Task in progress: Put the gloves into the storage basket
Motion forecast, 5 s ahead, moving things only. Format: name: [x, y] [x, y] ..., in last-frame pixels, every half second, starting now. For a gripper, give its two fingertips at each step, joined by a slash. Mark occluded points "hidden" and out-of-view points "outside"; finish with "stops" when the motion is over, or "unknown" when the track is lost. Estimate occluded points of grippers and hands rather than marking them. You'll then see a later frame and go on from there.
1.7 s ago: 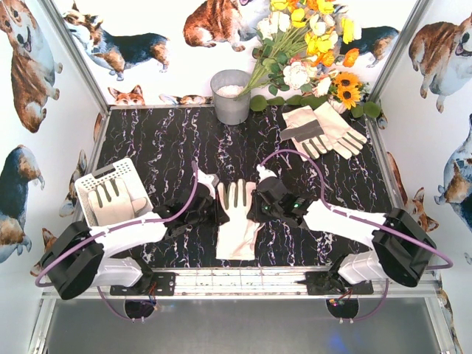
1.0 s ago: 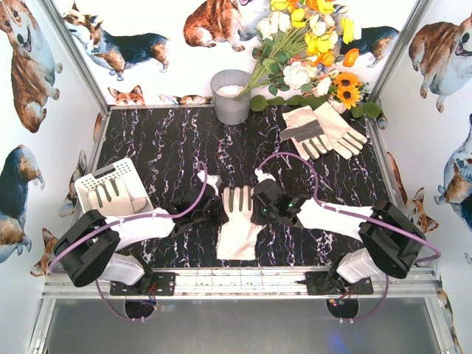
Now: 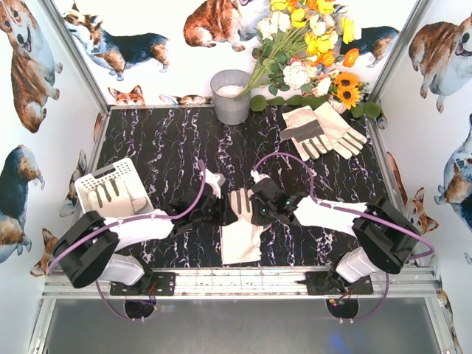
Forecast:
robot's left gripper: [233, 217]/[237, 218] [230, 222]/[234, 223] [229, 218]/[236, 219] [211, 216]/[223, 214] [218, 220]/[222, 219] [221, 220]/[222, 220] [221, 220]/[221, 220] [221, 220]/[221, 220] [221, 220]/[221, 220] [217, 220]/[219, 220] [209, 215]/[223, 211]
robot's right gripper: [253, 221]/[253, 221] [251, 222]/[255, 221] [259, 219]/[263, 218] [260, 220]/[261, 220] [259, 220]/[260, 220] [257, 221]/[258, 221] [262, 215]/[274, 217] [258, 222]/[270, 228] [250, 223]/[258, 229] [249, 226]/[250, 226] [247, 214]/[247, 214]

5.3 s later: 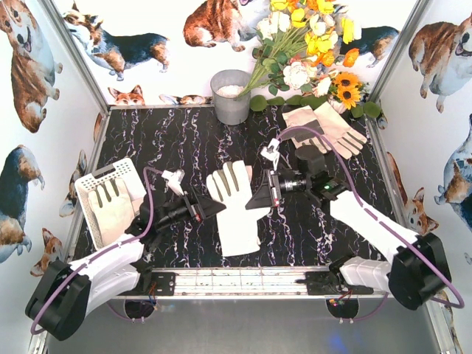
stacked pair of cream work gloves: [237, 209] [234, 200] [230, 197] [225, 193] [216, 191] [185, 196] [153, 202] [130, 204] [126, 203] [124, 204] [121, 205]
robot's left gripper: [216, 208]/[225, 205] [227, 199]/[227, 201] [223, 197]/[224, 198] [223, 193]/[225, 192] [217, 188]/[217, 188] [170, 188]/[170, 188] [130, 200]/[130, 200] [115, 196]/[115, 196] [114, 197]/[114, 197] [110, 197]/[110, 197] [107, 201]/[107, 201]
robot's right gripper: [246, 206]/[246, 206] [245, 199]/[245, 199] [245, 196]/[245, 196] [238, 194]/[238, 194] [233, 192]/[233, 192] [194, 189]/[194, 189] [173, 191]/[190, 186] [186, 198]/[203, 192] [192, 196]/[208, 191] [192, 195]/[208, 190] [196, 195]/[211, 191]

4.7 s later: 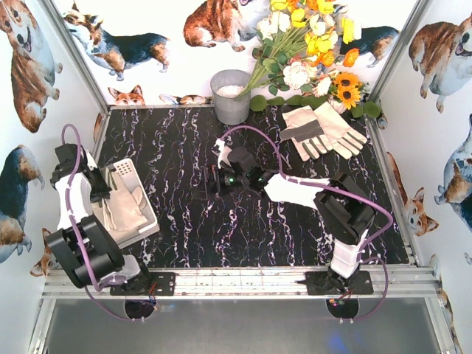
robot's left gripper: [109, 197]/[109, 197] [106, 204]/[106, 204] [96, 207]/[110, 204] [86, 203]/[102, 198] [94, 201]/[106, 197] [88, 200]/[99, 196] [96, 201]/[104, 199] [90, 183]/[110, 177] [127, 155]/[150, 156] [124, 156]/[147, 155] [123, 159]/[146, 159]
robot's right gripper: [194, 195]/[209, 191] [196, 193]/[212, 189] [199, 193]/[214, 189] [207, 187]/[222, 182] [211, 190]/[227, 186] [213, 192]/[229, 187] [213, 192]/[230, 188] [234, 183]/[254, 179] [292, 157]/[313, 167] [307, 153]/[317, 164] [309, 149]/[315, 158]

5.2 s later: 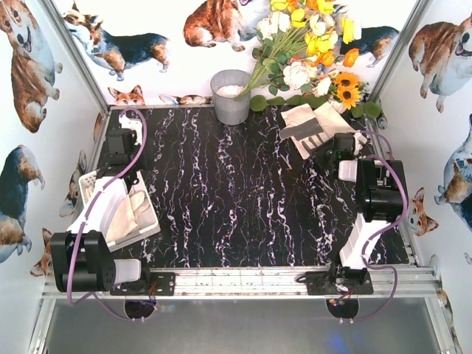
cream work glove with grey band: [305, 131] [299, 136] [268, 165] [229, 201] [237, 205] [237, 203] [241, 206] [245, 210] [247, 212] stops
robot's left gripper: [123, 158]/[146, 159] [122, 158]/[146, 158] [126, 156]/[149, 157] [161, 159]/[181, 163] [206, 197]/[221, 200] [216, 189]/[226, 191] [221, 203]/[228, 203] [232, 227]/[242, 227] [216, 212]/[230, 210] [219, 218]/[230, 217] [224, 227]/[231, 227]
robot's right gripper: [312, 151]/[316, 156] [318, 160]/[318, 160] [286, 179]/[286, 179] [256, 213]/[256, 213] [268, 201]/[268, 201] [265, 207]/[265, 207] [275, 201]/[275, 201] [263, 182]/[272, 182] [270, 200]/[286, 206] [266, 217]/[277, 223] [268, 218]/[271, 220]

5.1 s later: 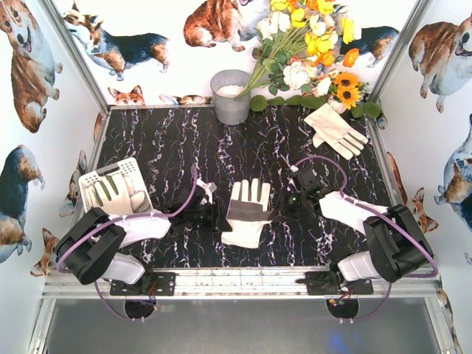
cream work glove with grey band: [247, 214] [246, 226] stops
cream work glove with grey band: [336, 131] [336, 131] [336, 131] [336, 131] [336, 131] [332, 137] [328, 144] [324, 150] [291, 163] [269, 176] [260, 183]
robot's left gripper: [226, 230]/[231, 230] [232, 246]/[235, 246] [231, 247]/[242, 247] [189, 196]/[212, 197] [121, 167]/[146, 159] [116, 171]/[142, 167] [120, 171]/[145, 167] [159, 158]/[180, 165] [223, 177]/[238, 197] [242, 178]/[253, 204] [241, 171]/[252, 198]
robot's right gripper: [270, 219]/[270, 219] [270, 230]/[270, 230] [272, 231]/[278, 232] [286, 189]/[304, 193] [323, 156]/[339, 160] [328, 140]/[345, 140] [336, 146]/[336, 146] [326, 157]/[326, 157] [300, 167]/[300, 167] [274, 179]/[274, 179] [267, 182]/[267, 182]

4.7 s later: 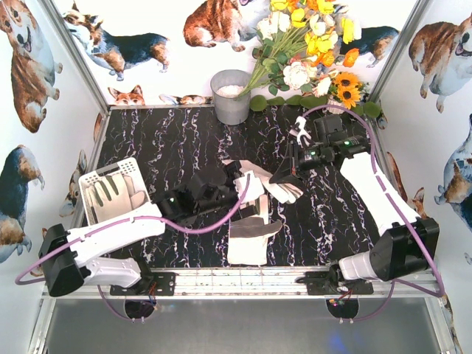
cream work glove with grey band: [249, 229] [249, 229] [249, 229] [247, 230] [243, 234] [242, 235] [242, 235] [241, 231] [241, 219] stops
cream work glove with grey band: [263, 181] [258, 184] [261, 192] [246, 204] [219, 196] [199, 200] [182, 210] [178, 217] [182, 217] [193, 214] [198, 218]
robot's left gripper: [243, 176]/[253, 204] [241, 172]/[251, 196] [244, 193]/[244, 193] [226, 209]/[226, 209] [210, 206]/[210, 206] [196, 206]/[196, 206] [177, 218]/[177, 218] [176, 223]/[176, 223] [180, 222]/[180, 222] [190, 217]/[190, 217] [201, 213]/[207, 212]
robot's right gripper: [270, 182]/[270, 182] [266, 185]/[266, 185] [266, 187]/[266, 187] [269, 167]/[284, 172] [277, 167]/[293, 172] [273, 177]/[288, 182] [244, 218]/[252, 220] [240, 215]/[245, 217] [239, 203]/[246, 205] [215, 196]/[225, 200] [205, 202]/[213, 208]

